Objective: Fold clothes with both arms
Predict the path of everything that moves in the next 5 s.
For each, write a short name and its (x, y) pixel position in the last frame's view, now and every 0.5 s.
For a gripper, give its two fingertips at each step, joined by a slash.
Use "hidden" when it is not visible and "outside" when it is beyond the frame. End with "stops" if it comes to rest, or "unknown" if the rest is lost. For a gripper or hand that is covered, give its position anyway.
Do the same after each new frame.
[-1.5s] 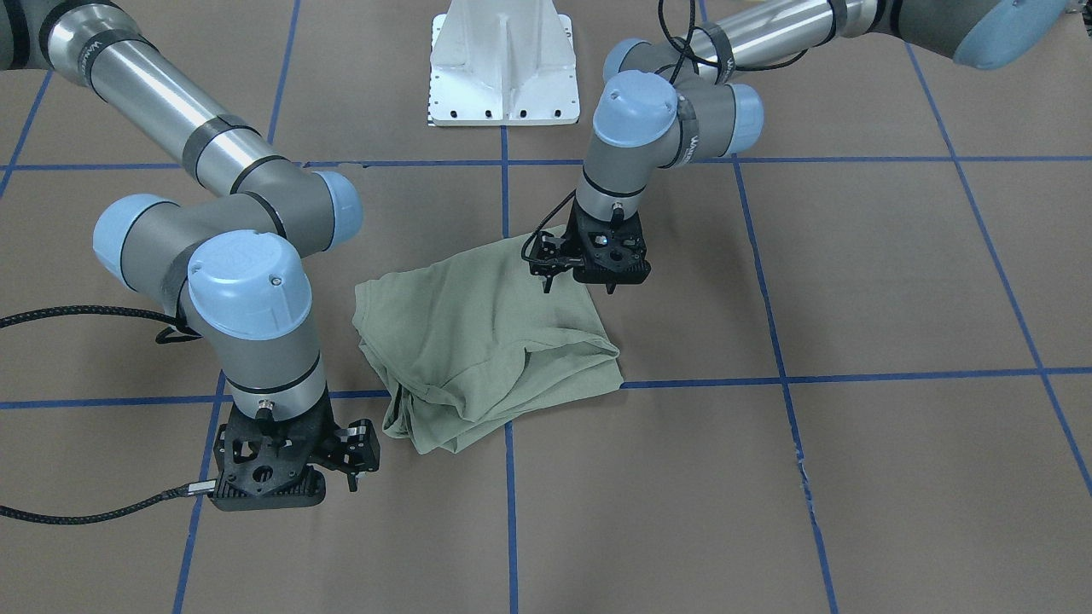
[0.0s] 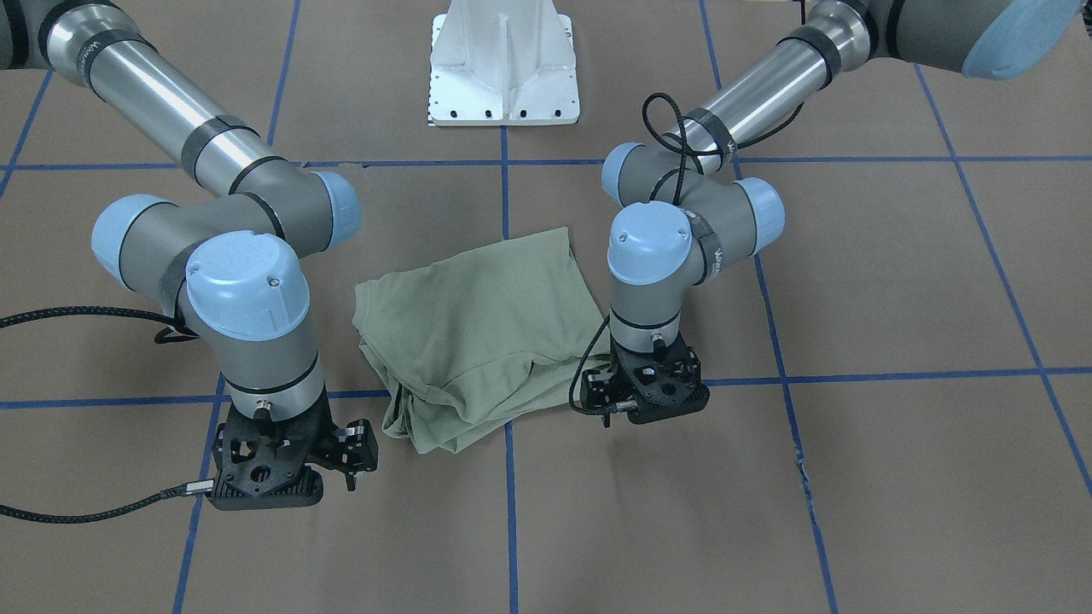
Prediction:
robot's left gripper: (667, 407)/(607, 420) (718, 426)/(649, 429) (885, 392)/(805, 376) outside/(1056, 317) outside outside outside stops
robot's right gripper: (350, 484)/(268, 489) (332, 475)/(250, 481) (140, 470)/(44, 488) outside outside outside stops

